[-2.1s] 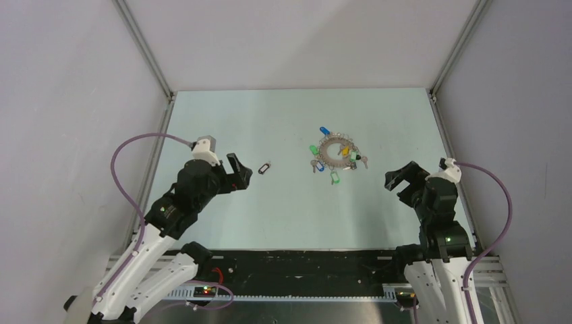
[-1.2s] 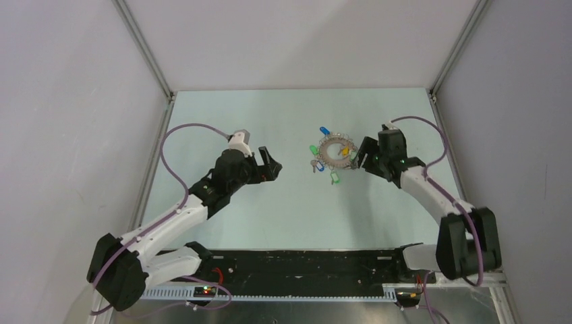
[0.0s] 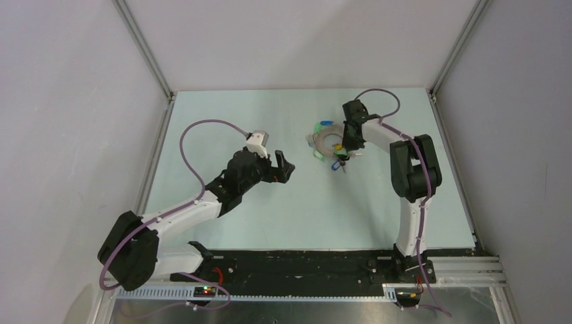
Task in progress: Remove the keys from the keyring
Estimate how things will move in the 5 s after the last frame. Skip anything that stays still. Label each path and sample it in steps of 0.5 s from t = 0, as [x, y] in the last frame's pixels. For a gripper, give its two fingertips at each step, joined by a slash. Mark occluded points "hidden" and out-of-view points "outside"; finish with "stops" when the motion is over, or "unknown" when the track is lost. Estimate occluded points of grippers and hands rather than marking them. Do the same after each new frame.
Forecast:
large metal keyring with tagged keys: [333, 144] [325, 156] [330, 166] [328, 166] [326, 166] [322, 169] [320, 170] [316, 168] [315, 169] [320, 171] [318, 172]
robot's left gripper: [272, 162]/[293, 166] [283, 161]/[303, 169] [293, 160]/[306, 176] [303, 171]/[313, 188] [304, 172]/[312, 186] [304, 172]/[308, 177] [306, 171]/[310, 178] [305, 171]/[307, 173] [302, 173]/[303, 174] [298, 170]/[304, 179] [300, 168]/[307, 177]
robot's right gripper: [348, 149]/[348, 149] [337, 154]/[337, 154] [336, 152]/[336, 152] [334, 150]/[334, 150] [332, 148]/[332, 148] [328, 149]/[328, 149] [325, 150]/[325, 150] [318, 150]/[318, 150] [321, 153]/[321, 153] [323, 153]/[323, 153] [318, 158]/[318, 158]

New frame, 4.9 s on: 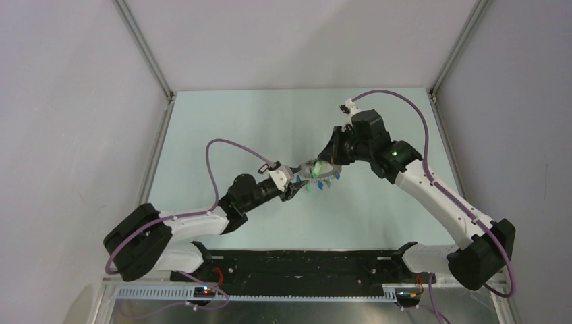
large metal keyring with tagged keys: [319, 171] [316, 175] [316, 179] [308, 180] [303, 177] [302, 179] [307, 176] [312, 166] [308, 164] [306, 164] [303, 166]
robot's left gripper: [301, 169]/[308, 180] [291, 163]/[299, 172] [297, 169]/[305, 181] [303, 180]/[303, 180] [294, 183]/[294, 183] [296, 185]/[296, 185] [289, 177]/[293, 185] [278, 171]/[287, 182] [284, 171]/[293, 183] [286, 173]/[291, 180] [287, 173]/[291, 178]
robot's right gripper: [319, 157]/[319, 157] [318, 160]/[318, 160] [316, 163]/[316, 163] [312, 166]/[327, 160] [320, 184]/[328, 163] [303, 196]/[302, 179] [304, 182]/[304, 181] [311, 170]/[311, 167] [306, 168]/[306, 166] [304, 171]/[304, 168] [302, 174]/[302, 171]

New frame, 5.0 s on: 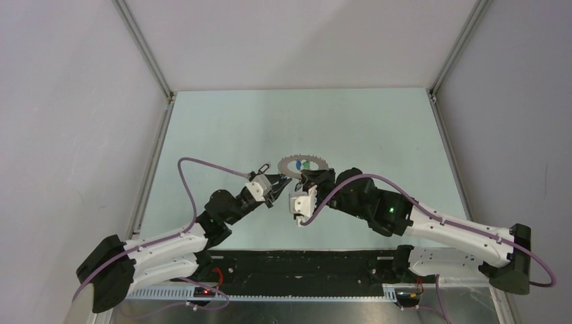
large metal keyring with tagged keys: [303, 166] [302, 171] [289, 184] [299, 186] [299, 192] [295, 194] [291, 196] [299, 185] [298, 184] [300, 183] [295, 186]
robot's left gripper: [288, 174]/[291, 177] [287, 173]/[287, 173] [291, 174]/[291, 174] [296, 171]/[296, 171] [292, 184]/[292, 184] [289, 185]/[289, 185] [284, 179]/[284, 179] [284, 169]/[284, 169] [286, 170]/[286, 170] [288, 171]/[288, 171] [290, 174]/[290, 174]
robot's right gripper: [301, 174]/[301, 172] [302, 178]/[302, 175] [311, 195]/[314, 182] [312, 188]/[317, 176] [313, 186]/[318, 176] [313, 180]/[317, 170] [315, 178]/[319, 168] [308, 181]/[311, 169] [298, 190]/[303, 172] [298, 184]/[306, 165] [303, 178]/[310, 163]

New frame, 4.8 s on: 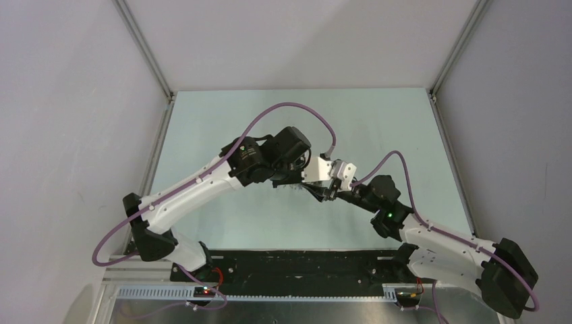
large metal keyring with tagged keys: [295, 180] [296, 198] [298, 199] [299, 199] [297, 200] [299, 202] [305, 204] [309, 206] [313, 204] [317, 201] [309, 198]
robot's left gripper: [289, 172]/[289, 172] [291, 181]/[291, 181] [295, 186]/[295, 186] [298, 189]/[298, 189] [298, 190]/[298, 190] [299, 193]/[299, 193] [302, 194]/[302, 194] [305, 196]/[305, 196] [307, 196]/[307, 196] [311, 195]/[311, 195] [307, 187]/[307, 187]
robot's right gripper: [299, 180]/[306, 165] [307, 183]/[312, 170] [302, 193]/[306, 175] [300, 190]/[303, 177] [300, 189]/[301, 185] [305, 188]/[305, 188] [308, 188]/[308, 188] [311, 189]/[311, 189] [313, 185]/[313, 185] [316, 183]/[316, 183] [311, 178]/[311, 178]

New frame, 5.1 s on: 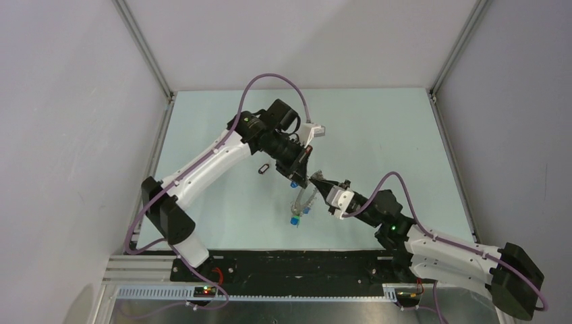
large metal keyring with tagged keys: [306, 197] [299, 184] [295, 185] [290, 187] [294, 190] [301, 191] [295, 194] [298, 194] [303, 194] [298, 200] [296, 194]
robot's left gripper: [305, 185]/[305, 185] [297, 175]/[297, 175] [292, 180]/[292, 180] [293, 182]/[293, 182] [296, 185]/[296, 185] [294, 184]/[294, 184] [293, 182]/[294, 183] [295, 180]/[295, 180] [294, 183]/[294, 183] stops
robot's right gripper: [310, 177]/[310, 177] [307, 183]/[316, 165] [306, 189]/[315, 165] [306, 186]/[311, 170] [298, 183]/[302, 172] [300, 174]/[300, 174] [303, 177]/[303, 177] [306, 177]/[306, 177] [306, 182]/[306, 182] [303, 189]/[303, 189] [303, 195]/[306, 182]

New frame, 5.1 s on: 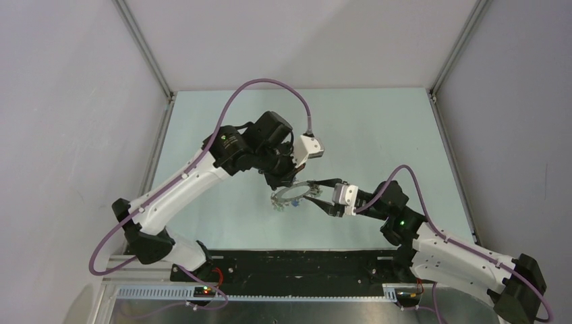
large metal keyring with tagged keys: [296, 193] [299, 198] [290, 205] [293, 204] [293, 206] [291, 207] [294, 206] [298, 207] [300, 205] [300, 201] [300, 187]
robot's right gripper: [303, 194]/[306, 181] [303, 185]/[307, 172] [298, 192]/[299, 180] [295, 198]/[297, 182] [295, 198]/[297, 186] [296, 194]/[296, 194] [297, 194]/[297, 194] [302, 190]/[302, 190] [303, 186]/[303, 186] [305, 183]/[306, 183] [311, 192]/[316, 176]

